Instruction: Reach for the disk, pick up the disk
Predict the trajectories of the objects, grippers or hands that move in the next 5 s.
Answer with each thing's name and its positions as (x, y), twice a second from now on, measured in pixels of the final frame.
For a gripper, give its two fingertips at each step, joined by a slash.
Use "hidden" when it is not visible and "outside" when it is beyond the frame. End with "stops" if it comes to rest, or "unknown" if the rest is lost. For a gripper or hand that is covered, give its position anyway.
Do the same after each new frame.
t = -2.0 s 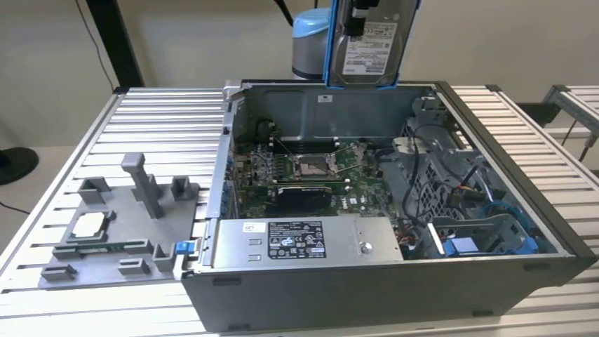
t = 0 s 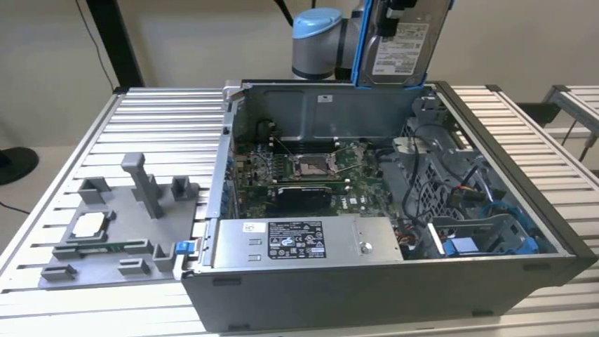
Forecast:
hard disk in blue caddy: (402, 31) (406, 31) (409, 31) (412, 32) (415, 32) (417, 34) (418, 36) (420, 38) (423, 41) (425, 43) (428, 46)
gripper: (392, 31)/(392, 31) (400, 32)/(400, 32) (404, 32)/(404, 32) (404, 32)/(404, 32) (405, 32)/(405, 32) (407, 35)/(407, 35) (408, 37)/(408, 37) (410, 40)/(410, 40) (413, 42)/(413, 42) (415, 45)/(415, 45) (417, 47)/(417, 47)

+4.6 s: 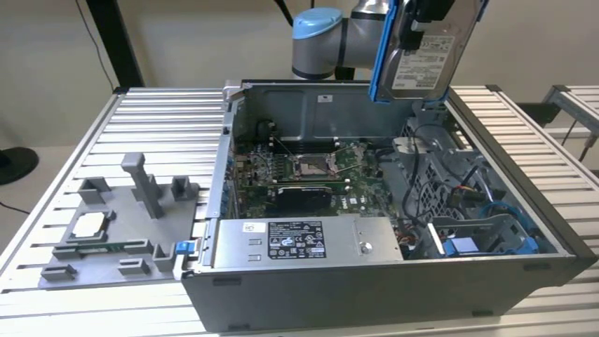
hard disk in blue caddy: (426, 44) (428, 46) (431, 48) (433, 50) (436, 53) (440, 56) (444, 58) (450, 63) (458, 69) (466, 75) (475, 80)
gripper: (415, 45)/(415, 45) (417, 48)/(417, 48) (419, 50)/(419, 50) (421, 52)/(421, 52) (424, 55)/(424, 55) (428, 59)/(428, 59) (431, 63)/(431, 63) (437, 69)/(437, 69) (443, 76)/(443, 76) (449, 82)/(449, 82) (457, 88)/(457, 88)

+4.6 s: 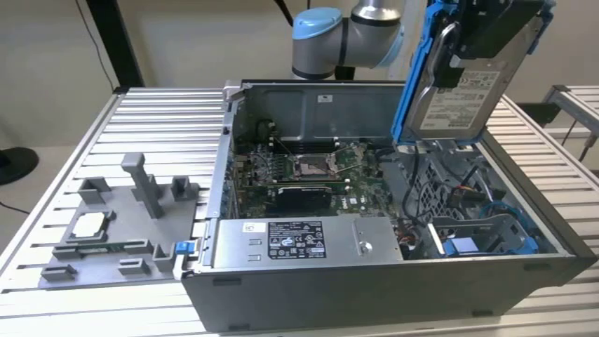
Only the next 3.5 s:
hard disk in blue caddy: (467, 76) (477, 81) (487, 87) (497, 93) (507, 99) (520, 105) (532, 108) (541, 110)
gripper: (451, 83)/(451, 83) (459, 90)/(459, 90) (468, 96)/(468, 96) (478, 103)/(478, 103) (489, 109)/(489, 109) (500, 115)/(500, 115) (510, 118)/(510, 118) (520, 121)/(520, 121)

